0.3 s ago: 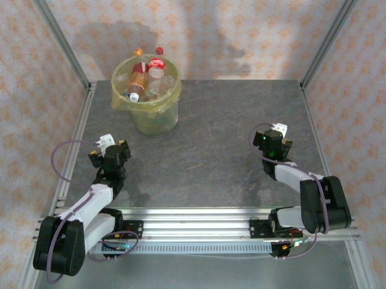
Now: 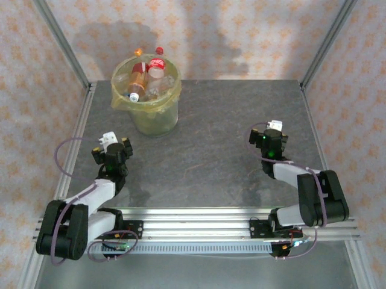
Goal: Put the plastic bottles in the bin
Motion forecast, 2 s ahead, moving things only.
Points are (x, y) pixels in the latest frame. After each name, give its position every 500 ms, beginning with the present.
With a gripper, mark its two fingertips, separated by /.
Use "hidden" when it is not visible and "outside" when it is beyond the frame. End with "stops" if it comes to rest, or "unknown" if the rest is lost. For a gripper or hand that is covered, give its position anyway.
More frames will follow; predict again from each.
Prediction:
robot's left gripper: (99, 147)/(121, 140) (106, 139)/(127, 133) (111, 138)/(132, 133) stops

